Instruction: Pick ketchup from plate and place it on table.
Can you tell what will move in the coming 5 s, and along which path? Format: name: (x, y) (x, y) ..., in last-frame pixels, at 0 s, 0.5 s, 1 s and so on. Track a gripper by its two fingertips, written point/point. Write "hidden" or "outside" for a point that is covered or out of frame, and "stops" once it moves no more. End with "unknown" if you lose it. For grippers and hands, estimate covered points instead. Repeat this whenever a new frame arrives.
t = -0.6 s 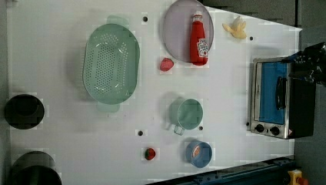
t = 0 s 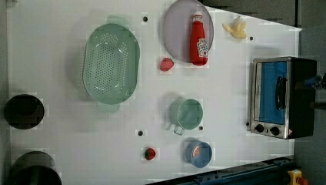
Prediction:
red ketchup bottle: (199, 41) (199, 41) (199, 41) (199, 41) (199, 41) (199, 38) (200, 37) (204, 36) (230, 43) (255, 50) (277, 59)
black robot gripper: (297, 85)/(311, 105) (262, 78)/(277, 92) (226, 72)/(243, 78) (205, 62)/(222, 66) (196, 52)/(211, 55) (190, 49)/(205, 51) (189, 46)/(200, 48) (193, 45)/(203, 47) (218, 51)/(230, 53) (243, 57)/(256, 59) (265, 64)/(280, 67)

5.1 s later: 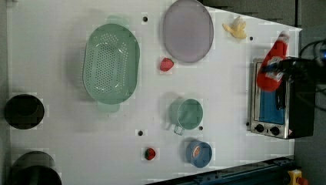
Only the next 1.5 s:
red ketchup bottle: (273, 64) (239, 85) (219, 95) (215, 97)
black robot gripper: (262, 70)/(276, 73) (228, 90)/(241, 94) (210, 98)/(222, 104) (217, 88)/(230, 97)

